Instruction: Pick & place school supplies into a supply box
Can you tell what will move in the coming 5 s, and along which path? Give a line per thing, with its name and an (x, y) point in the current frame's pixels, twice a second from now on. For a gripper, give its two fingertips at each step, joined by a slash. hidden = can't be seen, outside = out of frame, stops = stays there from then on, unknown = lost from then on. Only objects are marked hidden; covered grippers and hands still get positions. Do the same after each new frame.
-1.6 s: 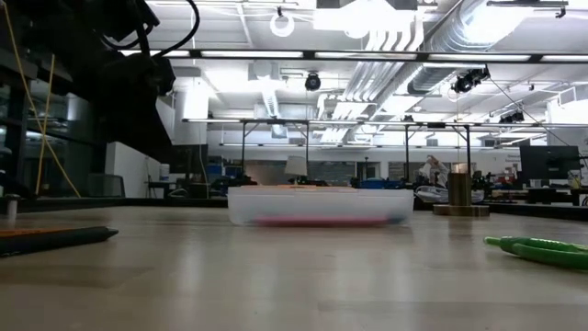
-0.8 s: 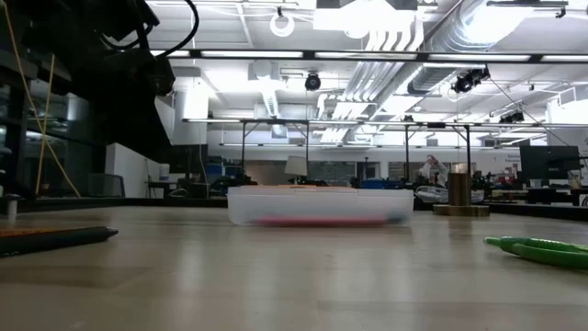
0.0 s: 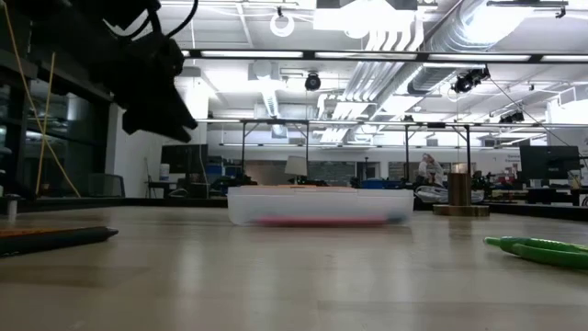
robot's left gripper: (191, 140)/(197, 126) (201, 117)/(208, 105) (183, 109)/(184, 89) (162, 100)/(155, 76) (152, 109)/(143, 84) (150, 115)/(141, 90) stops

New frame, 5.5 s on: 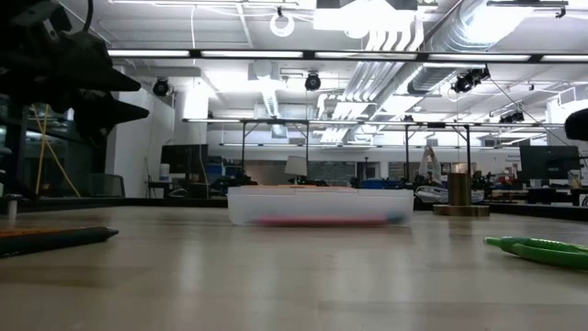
blue pen: hidden hidden hidden hidden hidden hidden hidden hidden hidden (335, 26) (300, 41)
robot's right gripper: outside outside outside outside outside outside outside outside outside (329, 7)/(329, 8) (300, 42)/(300, 43)

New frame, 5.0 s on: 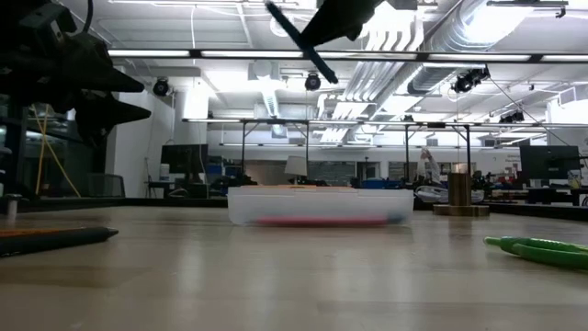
blue pen: (300, 41) (300, 55) (314, 59) (321, 71) (321, 99) (331, 128) (322, 134) (327, 175) (328, 184) (331, 196) (331, 212)
robot's right gripper: (300, 42)/(300, 43) (301, 58)/(301, 58) (315, 63)/(315, 63) (320, 73)/(319, 74) (320, 102)/(319, 102) (329, 130)/(329, 130) (319, 132)/(319, 132) (321, 178)/(321, 178) (325, 185)/(325, 185) (328, 200)/(328, 200) (328, 199)/(326, 200)

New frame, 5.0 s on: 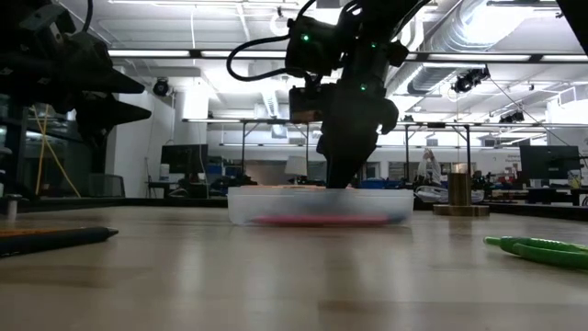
robot's left gripper: (150, 117)/(142, 92) (150, 117)/(142, 91) (149, 117)/(141, 91) (149, 117)/(141, 91) (147, 117)/(138, 89) (142, 116)/(131, 86) stops
robot's right gripper: (328, 199)/(326, 200) (319, 184)/(317, 186) (322, 151)/(320, 155) (345, 111)/(342, 118) (382, 68)/(374, 80) outside/(416, 13) outside outside outside outside/(524, 22) (567, 130)/outside

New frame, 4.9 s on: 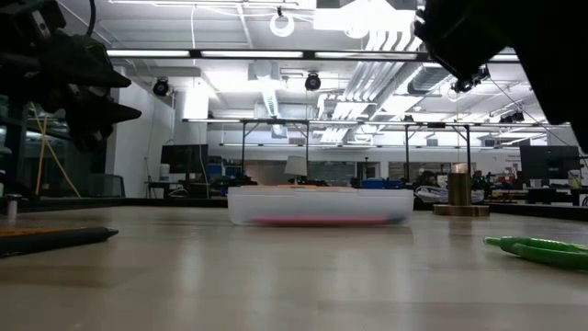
green pen: (557, 253) (557, 253) (557, 253) (557, 253) (557, 253) (561, 253) (576, 253) (576, 253) (575, 251) (551, 221) (513, 114)
robot's right gripper: (556, 116)/(584, 138) (546, 125)/(574, 149) (538, 141)/(565, 162) (556, 166)/(584, 182) outside outside (569, 302)/(584, 304) (573, 302)/(583, 304) outside (553, 242)/(554, 242) (481, 117)/(481, 118)

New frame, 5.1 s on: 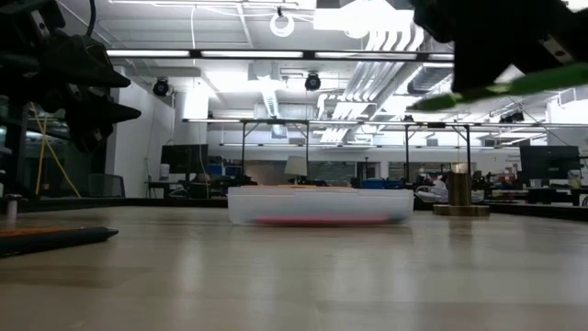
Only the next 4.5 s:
green pen: (505, 89) (427, 96) (325, 85) (292, 63) hidden hidden hidden hidden hidden hidden
robot's right gripper: (458, 96)/(458, 96) (403, 91)/(403, 91) (321, 80)/(321, 80) (279, 24)/(279, 24) outside outside outside outside outside outside

